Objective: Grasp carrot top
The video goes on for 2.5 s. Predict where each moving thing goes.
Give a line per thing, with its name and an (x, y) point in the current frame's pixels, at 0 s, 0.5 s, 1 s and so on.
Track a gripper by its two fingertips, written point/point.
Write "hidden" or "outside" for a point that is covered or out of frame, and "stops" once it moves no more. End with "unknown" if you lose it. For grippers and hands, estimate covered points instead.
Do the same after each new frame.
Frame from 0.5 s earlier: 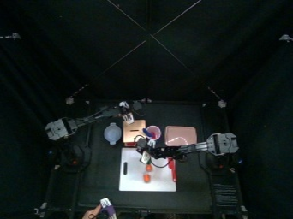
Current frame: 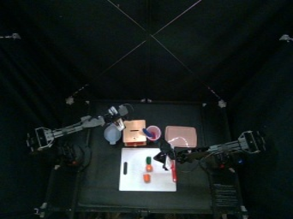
left gripper: (130, 121)/(129, 119) (127, 142)/(127, 141) (128, 141)/(128, 139) (127, 141)/(127, 140) stops
right gripper: (153, 159)/(153, 157) (158, 160)/(158, 158) (160, 158)/(160, 157) (156, 161)/(155, 157) (152, 165)/(151, 158) (148, 168)/(146, 158)

